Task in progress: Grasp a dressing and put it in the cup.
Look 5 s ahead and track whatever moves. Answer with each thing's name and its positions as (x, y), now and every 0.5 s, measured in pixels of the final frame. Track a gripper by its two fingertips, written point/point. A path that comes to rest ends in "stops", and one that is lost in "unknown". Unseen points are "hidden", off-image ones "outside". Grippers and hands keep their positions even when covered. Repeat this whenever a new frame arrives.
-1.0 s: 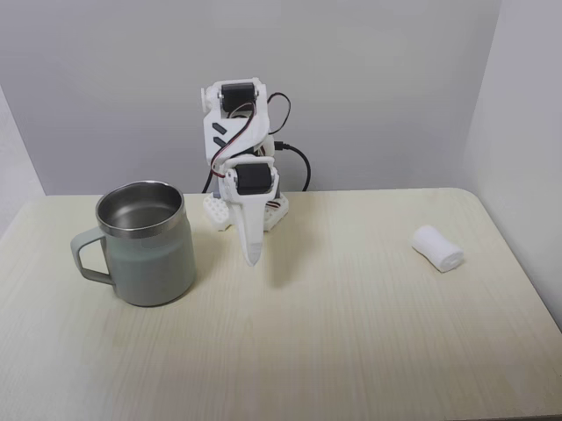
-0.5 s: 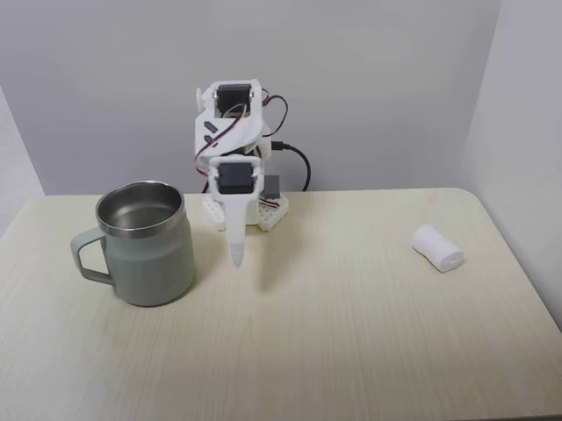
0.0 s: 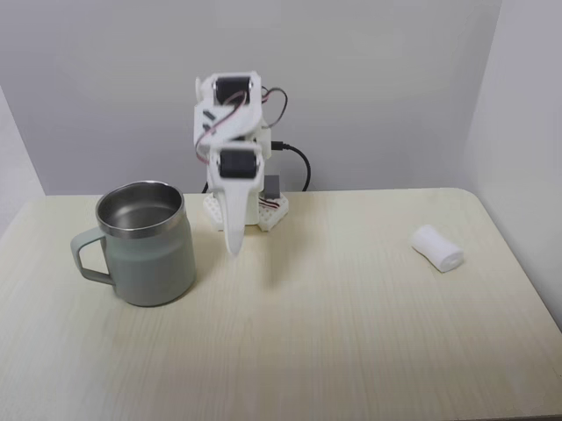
white gauze roll: (437, 248) (437, 248) (437, 248) (437, 248) (437, 248) (432, 250) (440, 236) (452, 172) (365, 153) (188, 110) (109, 127)
white robot gripper: (234, 252)/(234, 255) (291, 187)/(303, 182) (378, 155)/(417, 143) (410, 212)/(451, 194) (418, 253)/(454, 232) (421, 263)/(444, 243) (429, 249)/(452, 230) (440, 184)/(469, 168) (353, 164)/(387, 160) (185, 120)/(185, 124) (113, 136)/(101, 144)

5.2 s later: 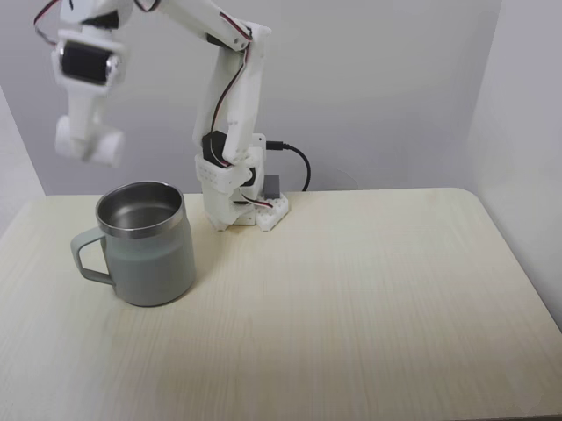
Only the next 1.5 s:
white robot gripper: (95, 150)/(82, 159) (111, 163)/(101, 177) (127, 176)/(120, 194) (140, 187)/(135, 209)

